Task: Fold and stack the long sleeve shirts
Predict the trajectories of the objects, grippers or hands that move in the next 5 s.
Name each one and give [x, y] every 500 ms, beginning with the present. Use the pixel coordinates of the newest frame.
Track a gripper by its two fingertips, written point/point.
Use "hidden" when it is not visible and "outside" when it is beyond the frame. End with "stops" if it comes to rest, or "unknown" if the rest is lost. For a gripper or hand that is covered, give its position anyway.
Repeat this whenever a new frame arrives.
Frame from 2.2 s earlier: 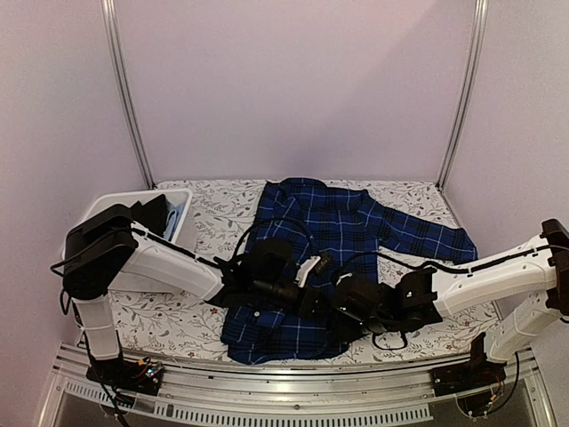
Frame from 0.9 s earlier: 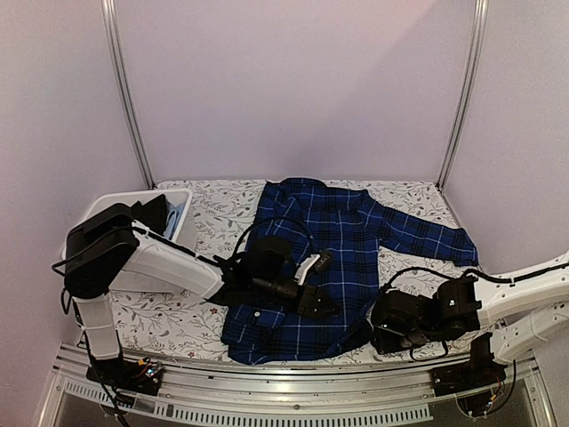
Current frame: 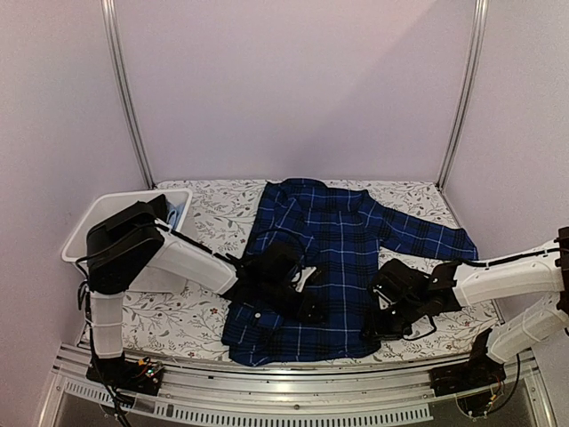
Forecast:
blue plaid long sleeve shirt: [325, 269] [325, 269] [325, 269] [325, 269] [324, 268] [319, 269] [311, 273] stops
robot's left gripper: [320, 318]/[325, 319] [318, 316]/[324, 317] [324, 295]/[331, 296] [320, 284]/[328, 286] [311, 276]/[318, 277] [297, 260]/[305, 260] [282, 257]/[290, 256] stops
robot's right gripper: [360, 337]/[371, 337] [375, 303]/[392, 308] [438, 249]/[455, 266] [458, 249]/[470, 267] [466, 242]/[467, 243] [458, 204]/[459, 204] [346, 201]/[349, 201] [341, 223]/[358, 224] [349, 231]/[364, 234] [348, 229]/[361, 231] [350, 229]/[351, 229]

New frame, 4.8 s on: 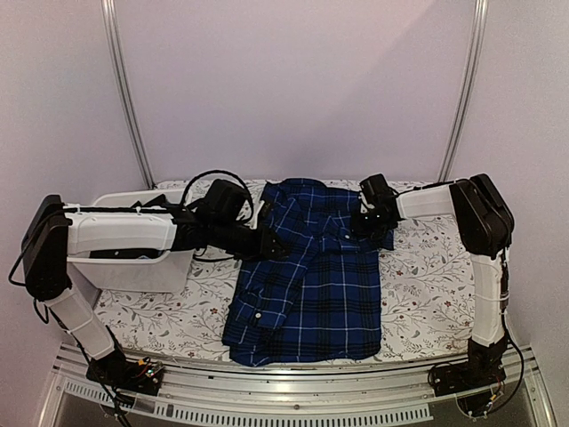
robot's left gripper: [280, 254]/[288, 252] [278, 255]/[287, 253] [267, 257]/[277, 255] [264, 252]/[278, 248] [266, 248]/[281, 246] [261, 253]/[276, 253] [272, 253]/[275, 253] [272, 254]/[278, 255] [262, 263]/[275, 260] [265, 265]/[280, 262] [276, 262]/[280, 261]
robot's right gripper: [352, 231]/[354, 231] [330, 218]/[330, 218] [286, 246]/[286, 246] [287, 244]/[299, 245] [319, 244]/[333, 246] [333, 243]/[348, 245] [336, 245]/[350, 247] [343, 243]/[357, 246] stops

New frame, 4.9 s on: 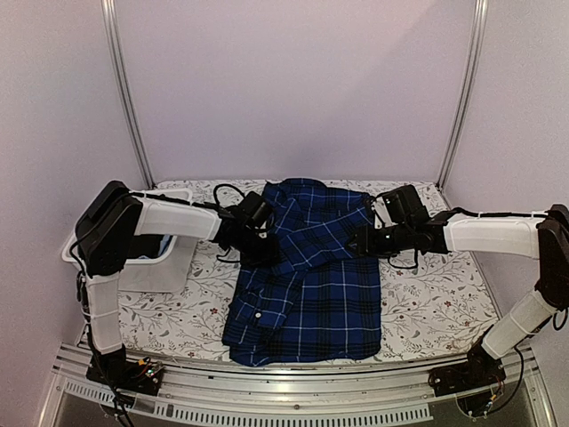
blue plaid long sleeve shirt: [309, 276] [309, 275] [309, 275] [307, 274] [306, 271] [305, 270] [311, 269] [307, 269] [298, 269] stops
robot's left gripper: [274, 263]/[280, 262] [287, 258]/[287, 258] [271, 266]/[271, 266] [263, 168]/[263, 168] [256, 144]/[256, 144] [259, 134]/[259, 134] [262, 120]/[262, 120] [252, 120]/[252, 120] [230, 112]/[230, 112] [221, 117]/[221, 117] [219, 111]/[219, 111]
robot's right gripper: [346, 245]/[361, 247] [357, 236]/[371, 240] [368, 228]/[382, 233] [375, 254]/[389, 259] [364, 302]/[379, 304] [367, 340]/[380, 341] [392, 326]/[392, 326] [382, 330]/[384, 330] [344, 324]/[344, 324] [316, 332]/[316, 332] [303, 327]/[304, 327]

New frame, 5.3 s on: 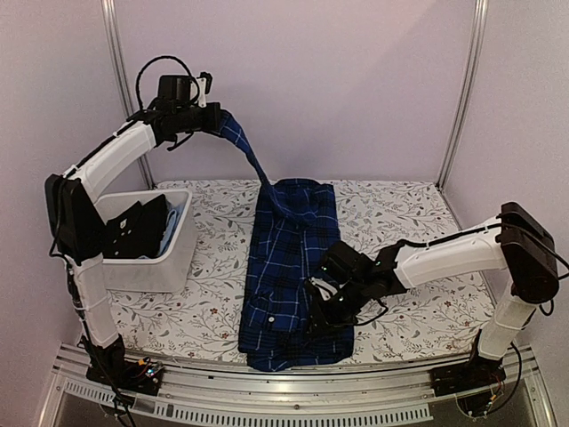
robot's left gripper: [220, 116]/[220, 116] [221, 121]/[221, 121] [224, 123]/[224, 123] [262, 159]/[262, 159] [294, 232]/[294, 232] [306, 268]/[311, 273] [282, 269]/[294, 275] [257, 265]/[271, 265] [263, 260]/[276, 259] stops
robot's right gripper: [304, 336]/[313, 335] [332, 328]/[342, 326] [339, 350]/[346, 348] [329, 304]/[351, 301] [355, 232]/[375, 237] [350, 237]/[369, 242] [343, 263]/[359, 263] [347, 283]/[358, 283] [346, 291]/[353, 291] [345, 298]/[345, 298] [339, 314]/[339, 314]

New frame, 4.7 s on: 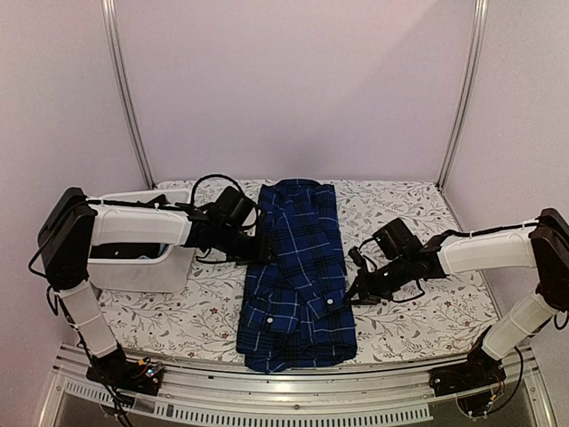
robot's left gripper: [263, 259]/[276, 259] [262, 257]/[275, 256] [270, 252]/[282, 252] [285, 225]/[294, 225] [279, 228]/[287, 227] [280, 228]/[287, 227] [275, 223]/[283, 222] [277, 240]/[285, 239] [277, 239]/[286, 238] [266, 241]/[276, 241] [273, 272]/[283, 272]
robot's right gripper: [344, 302]/[344, 302] [337, 317]/[337, 317] [341, 326]/[345, 327] [328, 279]/[339, 280] [307, 245]/[314, 248] [298, 208]/[301, 211] [307, 204]/[308, 207] [306, 203]/[309, 208] [314, 197]/[319, 203] [317, 246]/[323, 250] [321, 257]/[326, 261]

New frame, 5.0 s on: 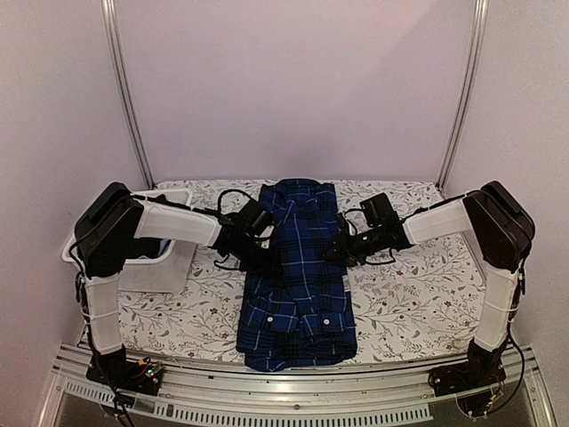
blue plaid long sleeve shirt: [296, 278] [297, 277] [297, 277] [297, 277] [297, 277] [297, 277] [297, 277] [297, 277] [298, 278] [299, 274] [298, 258]
robot's left gripper: [273, 273]/[282, 273] [277, 262]/[286, 262] [262, 254]/[273, 254] [230, 298]/[239, 298] [237, 317]/[249, 315] [231, 326]/[244, 324] [221, 324]/[238, 318] [244, 323]/[256, 319] [255, 329]/[260, 327] [261, 329]/[261, 329] [261, 295]/[261, 295]
robot's right gripper: [320, 256]/[326, 260] [322, 252]/[327, 256] [325, 243]/[332, 246] [339, 291]/[346, 292] [351, 309]/[359, 311] [351, 323]/[362, 327] [346, 322]/[357, 327] [343, 323]/[353, 328] [343, 325]/[350, 329] [346, 324]/[346, 324] [338, 287]/[338, 287]

